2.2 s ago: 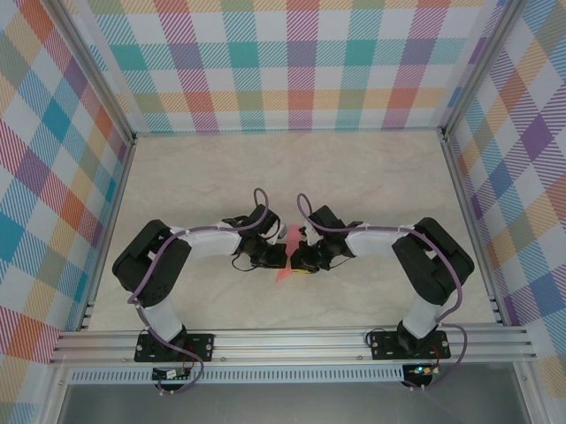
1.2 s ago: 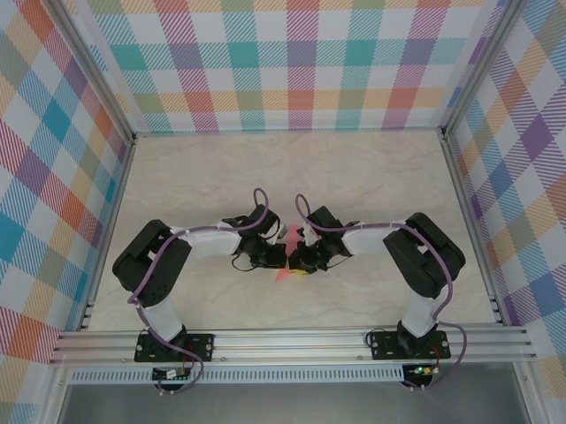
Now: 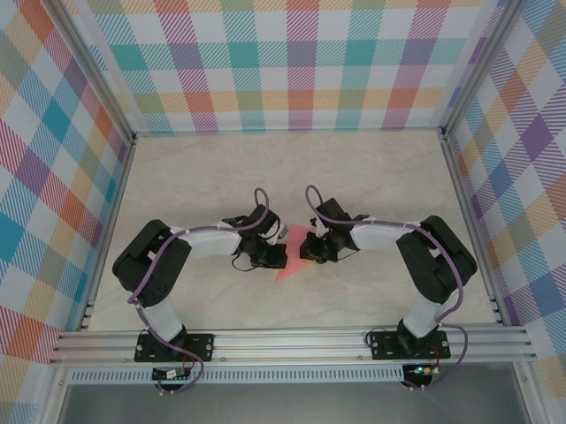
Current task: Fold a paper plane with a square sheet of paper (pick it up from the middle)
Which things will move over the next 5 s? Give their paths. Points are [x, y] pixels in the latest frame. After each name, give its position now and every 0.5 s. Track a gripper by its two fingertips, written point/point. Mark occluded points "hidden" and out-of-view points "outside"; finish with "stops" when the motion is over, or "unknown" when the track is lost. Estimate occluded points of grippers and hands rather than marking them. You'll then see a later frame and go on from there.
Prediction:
robot's left gripper: [283, 265]/[284, 265] [283, 265]/[284, 265] [283, 265]/[284, 265] [282, 265]/[284, 266] [285, 254]/[289, 254] [297, 265]/[299, 264] [295, 270]/[298, 270] [285, 279]/[288, 279] [275, 281]/[279, 282] [275, 259]/[279, 259] [277, 256]/[281, 256]
robot's right gripper: [301, 258]/[303, 259] [306, 257]/[308, 258] [309, 257]/[312, 258] [303, 255]/[306, 256] [304, 256]/[306, 257] [304, 256]/[306, 257] [304, 256]/[306, 257] [304, 256]/[306, 257] [303, 256]/[306, 257] [306, 253]/[312, 254] [317, 250]/[328, 253]

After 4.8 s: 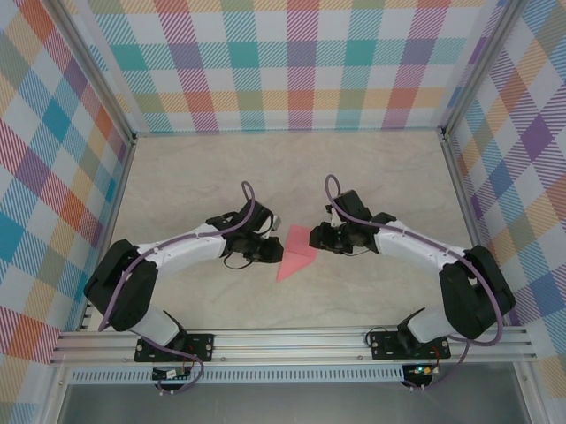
robot's left gripper: [277, 256]/[280, 257] [280, 256]/[284, 256] [283, 250]/[286, 251] [288, 256]/[290, 256] [284, 257]/[285, 257] [283, 259]/[284, 259] [282, 257]/[287, 257] [284, 263]/[294, 266] [281, 265]/[292, 271] stops
robot's right gripper: [311, 243]/[320, 245] [317, 257]/[329, 261] [309, 257]/[320, 262] [306, 255]/[318, 261] [303, 255]/[315, 260] [299, 250]/[310, 256] [300, 252]/[306, 256] [300, 253]/[304, 255] stops

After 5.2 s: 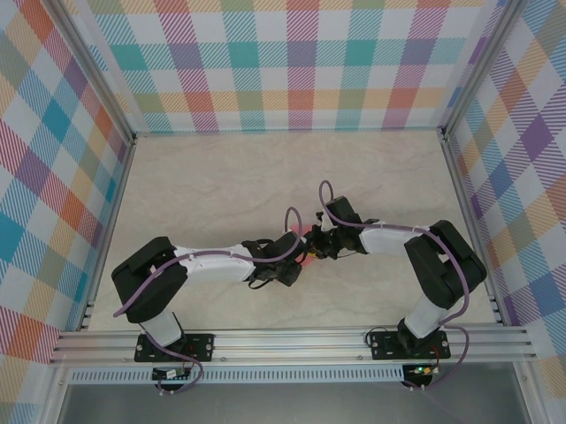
robot's left gripper: [285, 265]/[294, 271] [286, 266]/[290, 269] [289, 267]/[289, 267] [289, 270]/[289, 270] [287, 270]/[287, 270] [286, 268]/[286, 268] stops
robot's right gripper: [299, 249]/[302, 251] [299, 250]/[302, 251] [301, 248]/[308, 252] [310, 247]/[320, 251] [307, 253]/[314, 255] [293, 252]/[298, 254] [287, 248]/[290, 249] stops

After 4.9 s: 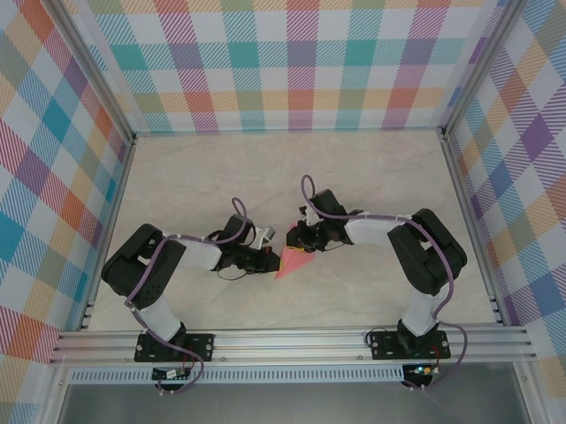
robot's left gripper: [282, 267]/[282, 267] [282, 267]/[283, 267] [282, 268]/[285, 267] [281, 267]/[281, 267] [278, 267]/[283, 266] [278, 268]/[280, 268] [275, 266]/[277, 266] [274, 267]/[275, 267] [269, 271]/[271, 271] [259, 275]/[260, 275] [282, 264]/[283, 264]

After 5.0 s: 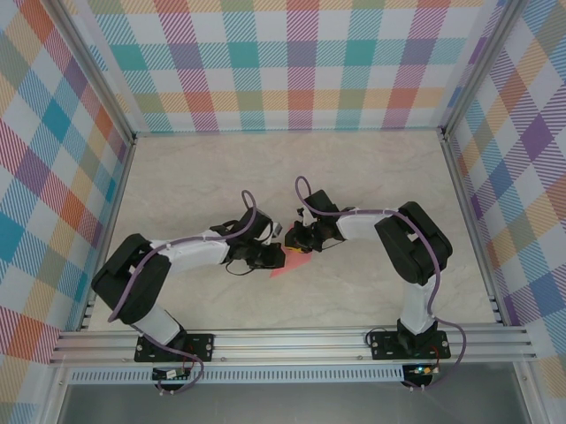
robot's left gripper: [282, 264]/[284, 264] [285, 268]/[286, 268] [276, 271]/[277, 271] [273, 271]/[275, 271] [273, 271]/[274, 271] [267, 275]/[269, 275] [259, 277]/[261, 277] [281, 265]/[284, 265] [279, 265]/[279, 265] stops

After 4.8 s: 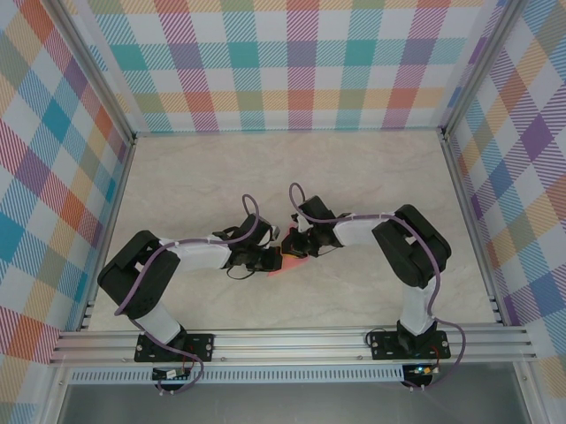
robot's right gripper: [283, 253]/[284, 253] [287, 247]/[289, 248] [300, 234]/[301, 236] [314, 224]/[316, 226] [313, 228]/[317, 230] [286, 252]/[287, 253] [287, 252]/[288, 252] [305, 228]/[307, 228] [315, 220]/[317, 221] [294, 239]/[297, 240] [294, 244]/[295, 245]

